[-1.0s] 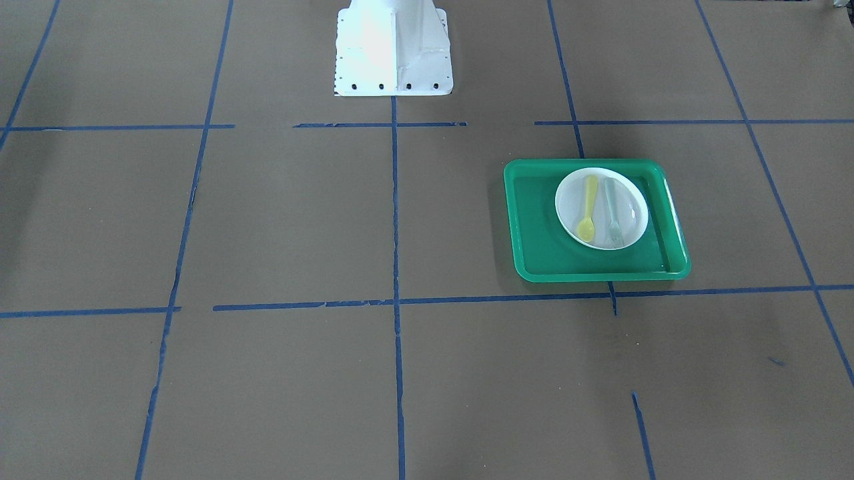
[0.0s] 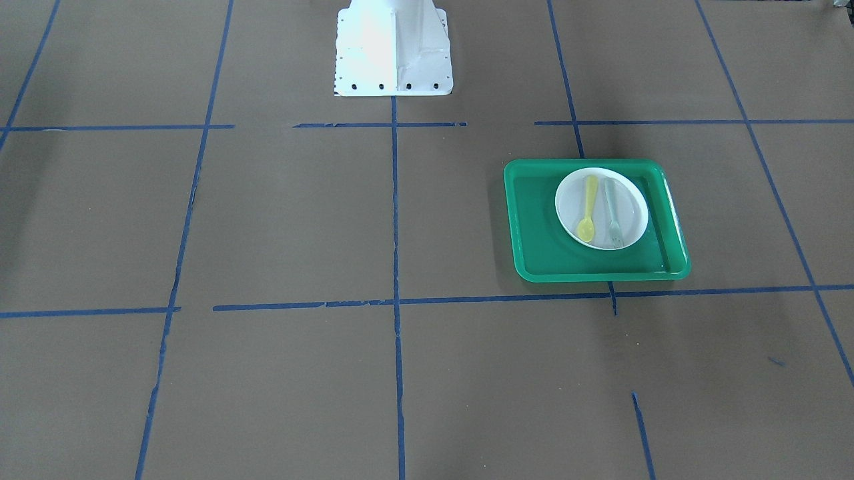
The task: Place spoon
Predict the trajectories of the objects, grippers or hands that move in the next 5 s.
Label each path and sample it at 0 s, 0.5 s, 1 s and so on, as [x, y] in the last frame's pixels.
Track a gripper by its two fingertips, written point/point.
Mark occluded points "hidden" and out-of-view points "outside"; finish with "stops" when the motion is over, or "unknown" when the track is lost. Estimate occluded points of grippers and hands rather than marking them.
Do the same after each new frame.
yellow plastic spoon: [587, 213] [587, 213] [587, 213] [587, 213] [587, 213] [587, 213] [585, 213] [570, 219] [554, 225] [543, 230] [544, 233]
robot's left gripper: outside [797, 205]/[754, 189] [670, 226]/[626, 216] [618, 220]/[579, 213] [610, 220]/[576, 214] [601, 217]/[572, 212] [586, 211]/[579, 210] [567, 200]/[560, 199] [546, 224]/[538, 224] [544, 230]/[536, 230] [577, 234]/[539, 237]

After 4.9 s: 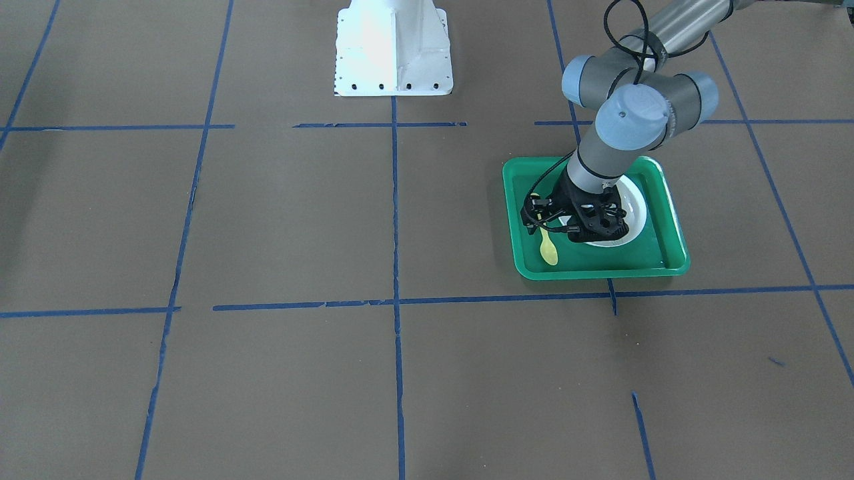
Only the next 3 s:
robot's left gripper: [565, 232]/[533, 234] [697, 243]/[659, 245] outside outside outside outside outside

